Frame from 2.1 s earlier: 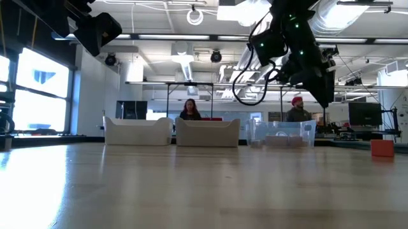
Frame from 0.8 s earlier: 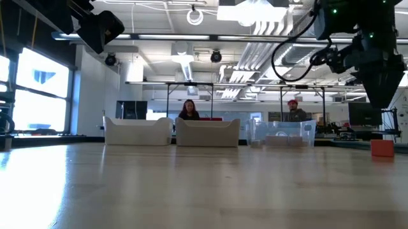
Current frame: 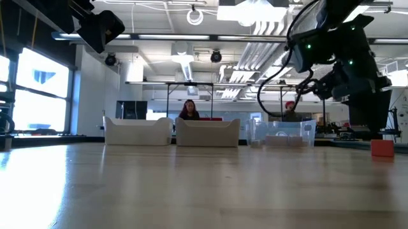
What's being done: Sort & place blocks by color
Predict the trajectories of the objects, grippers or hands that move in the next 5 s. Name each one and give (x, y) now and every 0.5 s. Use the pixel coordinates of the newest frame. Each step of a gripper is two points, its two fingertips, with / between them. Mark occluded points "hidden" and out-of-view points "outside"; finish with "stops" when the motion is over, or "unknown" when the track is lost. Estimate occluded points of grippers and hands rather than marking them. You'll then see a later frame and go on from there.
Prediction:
red block: (382, 148) (382, 148) (385, 148) (314, 133) (241, 99) (215, 79) (215, 87) (216, 109) hidden hidden hidden
robot's left gripper: (103, 53)/(77, 38) (103, 53)/(77, 38) (103, 54)/(77, 39) (111, 57)/(89, 46) (111, 57)/(89, 46) (111, 57)/(89, 46) (111, 57)/(90, 46) (109, 59)/(89, 46) (109, 59)/(89, 46) (101, 56)/(80, 40) (79, 46)/(49, 26)
robot's right gripper: (379, 132)/(385, 128) (386, 149)/(389, 142) (388, 150)/(390, 147) (317, 135)/(320, 134) (241, 99)/(245, 101) (213, 79)/(217, 81) (213, 80)/(218, 81) (215, 116)/(220, 116) (212, 119)/(220, 119) (208, 103)/(219, 104) (199, 90)/(209, 94)

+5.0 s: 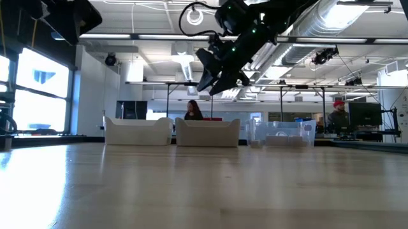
plain wooden block: hidden hidden hidden hidden hidden (27, 158) (93, 127) (160, 97) (197, 72) (214, 51) (227, 42)
robot's left gripper: (79, 46)/(49, 26) (44, 72)/outside (3, 105)/outside outside outside (39, 158)/(8, 160) (122, 116)/(111, 115) (168, 98)/(163, 98) (202, 74)/(201, 72) (218, 52)/(218, 49) (223, 42)/(224, 38)
robot's right gripper: (199, 90)/(209, 94) (198, 90)/(209, 94) (198, 90)/(209, 94) (199, 92)/(210, 96) (193, 86)/(204, 91) (196, 45)/(205, 56) (207, 27)/(214, 42) (218, 11)/(216, 27) (222, 9)/(216, 23) (228, 25)/(223, 35) (228, 33)/(226, 38)

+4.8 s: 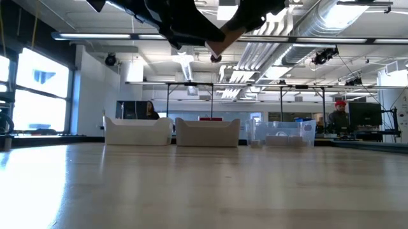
plain wooden block: (225, 39) (229, 46) (243, 65) (260, 86) (269, 97) (271, 111) (271, 130) (275, 140) stops
robot's left gripper: (221, 44)/(223, 41) (222, 44)/(224, 41) (210, 67)/(213, 64) (195, 77)/(192, 71) (171, 87)/(166, 78) (146, 60)/(137, 48) (127, 57)/(115, 46) (119, 53)/(106, 43) (119, 48)/(106, 41) (120, 30)/(108, 19) (116, 42)/(103, 32)
robot's right gripper: (228, 29)/(225, 38) (228, 35)/(226, 38) (246, 65)/(247, 65) (256, 86)/(260, 85) (268, 95)/(273, 94) (266, 112)/(272, 112) (259, 117)/(272, 121) (243, 100)/(255, 108) (248, 66)/(258, 73) (266, 56)/(275, 61) (266, 66)/(274, 72)

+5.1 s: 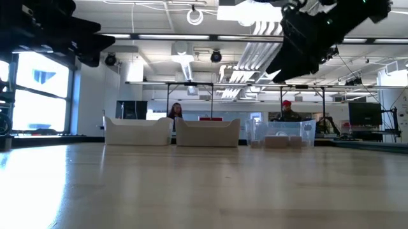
robot's left gripper: (116, 41)/(103, 31) (116, 40)/(103, 31) (115, 48)/(103, 40) (117, 51)/(105, 48) (119, 55)/(110, 48) (114, 33)/(105, 23) (100, 16)/(83, 1) stops
robot's right gripper: (266, 72)/(273, 80) (287, 58)/(285, 72) (307, 37)/(300, 54) (313, 38)/(304, 53) (308, 54)/(303, 68) stops

